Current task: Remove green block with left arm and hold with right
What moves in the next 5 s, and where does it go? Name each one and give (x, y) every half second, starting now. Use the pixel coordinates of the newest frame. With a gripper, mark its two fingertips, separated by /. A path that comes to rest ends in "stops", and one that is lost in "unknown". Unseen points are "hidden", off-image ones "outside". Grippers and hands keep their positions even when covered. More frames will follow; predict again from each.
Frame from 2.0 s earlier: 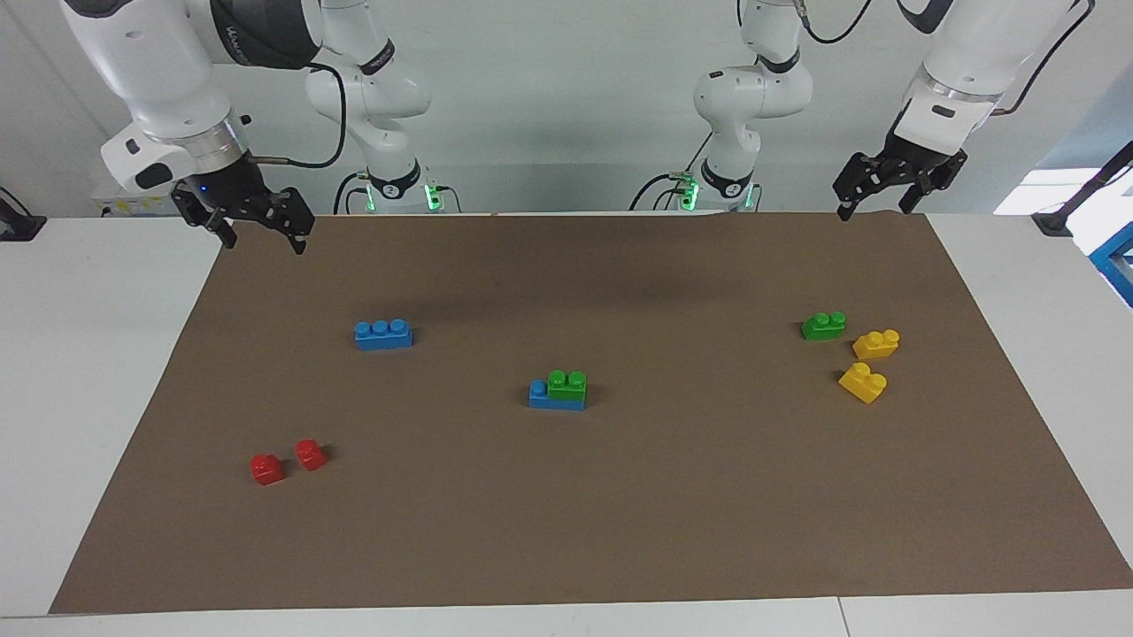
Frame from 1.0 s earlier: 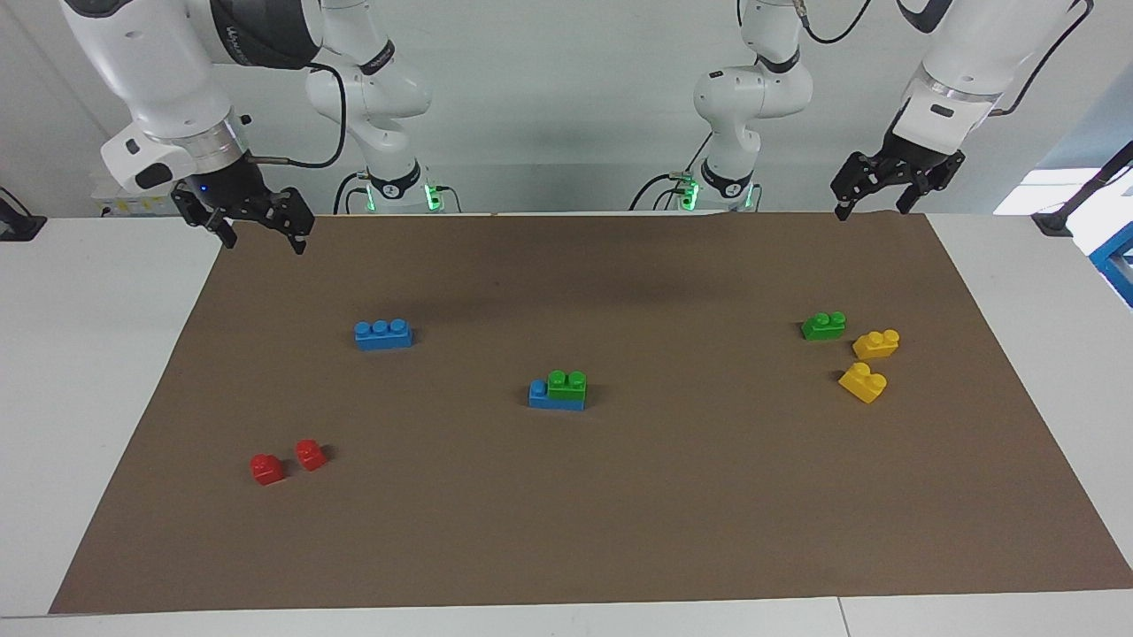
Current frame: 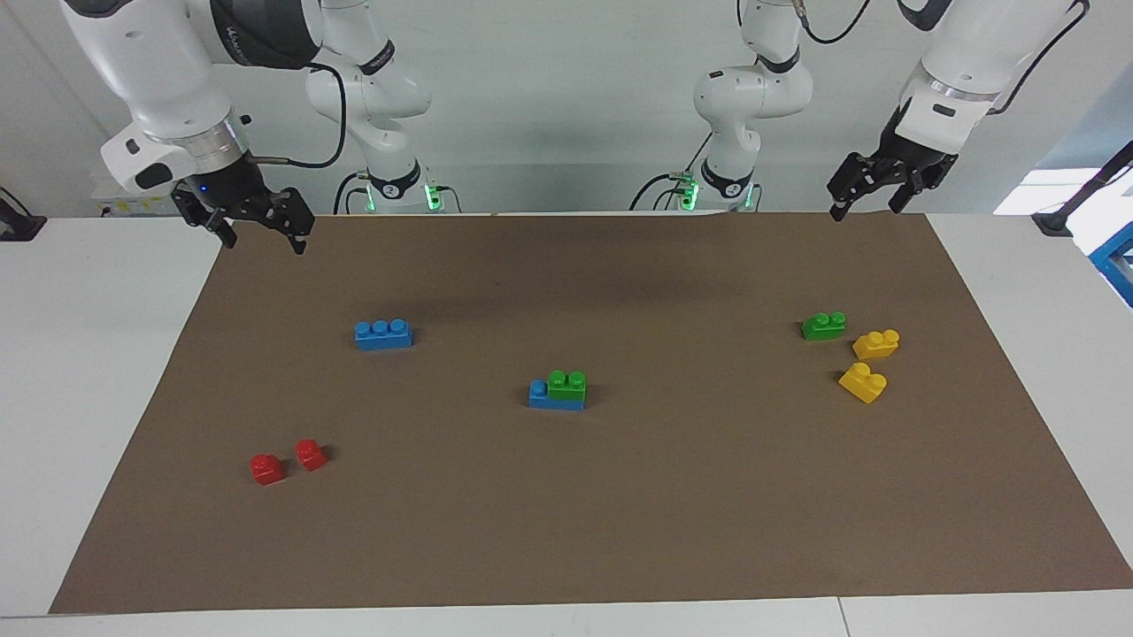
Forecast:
robot's left gripper: (840, 216)/(894, 208) (814, 233)/(839, 204) (784, 242)/(782, 203) (732, 260)/(726, 219) (665, 304)/(660, 261) (631, 351)/(623, 306) (605, 388)/(596, 342) (592, 403)/(584, 358) (587, 407)/(578, 364) stops
robot's right gripper: (235, 243)/(299, 249) (235, 243)/(299, 249) (235, 243)/(299, 249) (235, 243)/(299, 248) (223, 239)/(288, 246) (245, 244)/(282, 268) (345, 269)/(341, 313) (400, 297)/(397, 345) (441, 321)/(435, 371) (465, 328)/(459, 375) (486, 340)/(480, 385)

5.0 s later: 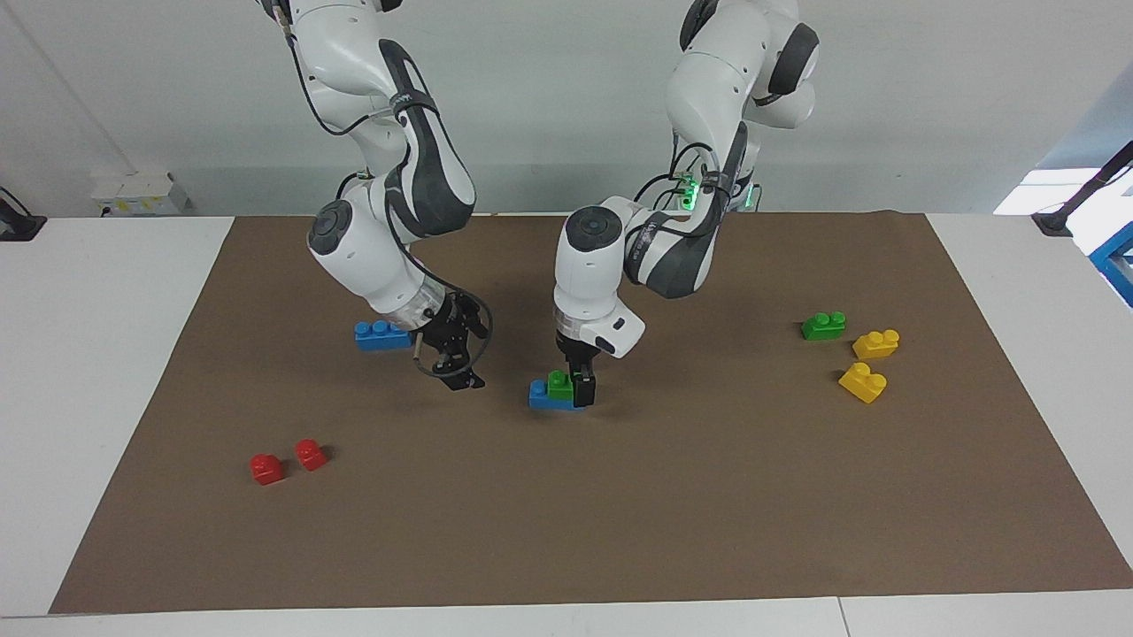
green block: (566, 386) (566, 386) (566, 386) (566, 386) (566, 388) (566, 394) (566, 398) (566, 396) (566, 395) (620, 372) (683, 347)
long blue block: (556, 396) (556, 396) (556, 396) (556, 396) (556, 399) (557, 406) (558, 410) (558, 410) (558, 410) (539, 410) (518, 410)
robot's left gripper: (579, 405)/(571, 363) (578, 405)/(569, 363) (579, 406)/(570, 364) (579, 406)/(571, 364) (582, 407)/(573, 366) (582, 408)/(573, 367) (582, 411)/(571, 370) (584, 411)/(576, 385) (583, 408)/(579, 392) (618, 386)/(611, 371) (704, 351)/(699, 334)
robot's right gripper: (486, 340)/(480, 385) (512, 353)/(506, 397) (529, 368)/(521, 412) (539, 381)/(531, 423) (544, 387)/(538, 424) (549, 398)/(547, 414) (548, 399)/(546, 414) (548, 399)/(546, 414) (548, 399)/(546, 415) (548, 401)/(546, 416) (517, 404)/(517, 420)

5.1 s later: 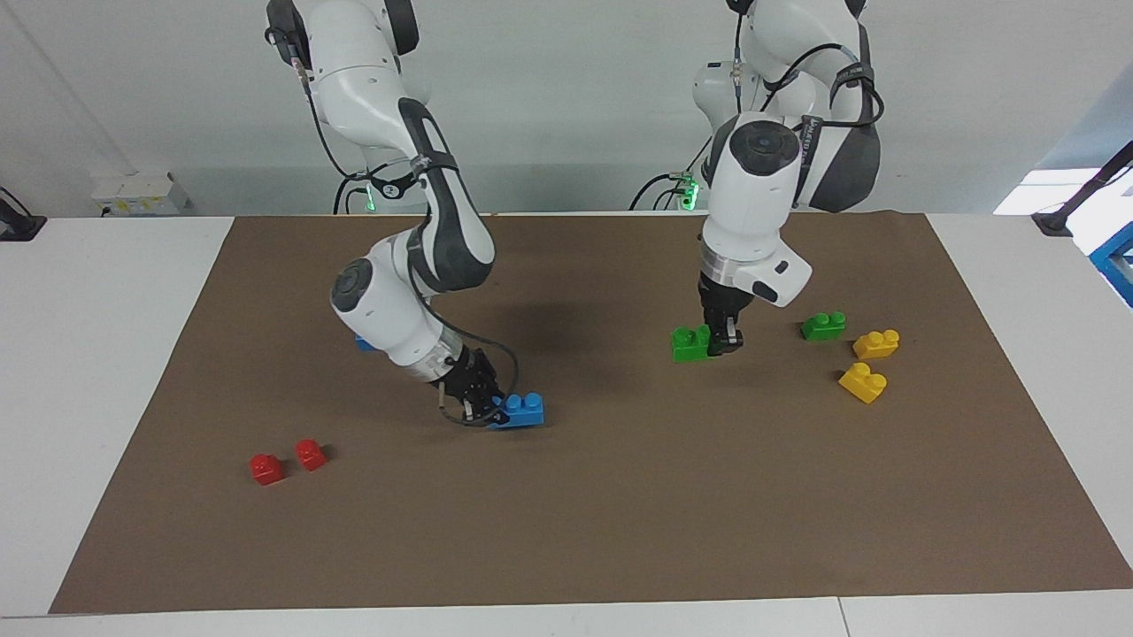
green block: (692, 343) (777, 360) (805, 369) (795, 377) stops
long blue block: (515, 410) (434, 409) (400, 406) (386, 406) stops
robot's left gripper: (717, 354)/(712, 337) (810, 373)/(808, 356) (824, 383)/(826, 368) (807, 395)/(812, 381) (807, 399)/(813, 384) (805, 405)/(825, 374) (838, 384)/(874, 360) (866, 310)/(918, 298) (864, 225)/(920, 215) (856, 210)/(913, 202) (856, 233)/(911, 225)
robot's right gripper: (502, 404)/(503, 421) (413, 404)/(415, 420) (383, 401)/(384, 417) (375, 399)/(376, 415) (376, 401)/(376, 417) (377, 379)/(376, 420) (349, 343)/(349, 383) (289, 304)/(317, 329) (240, 238)/(298, 243) (230, 212)/(291, 216) (228, 213)/(290, 217)

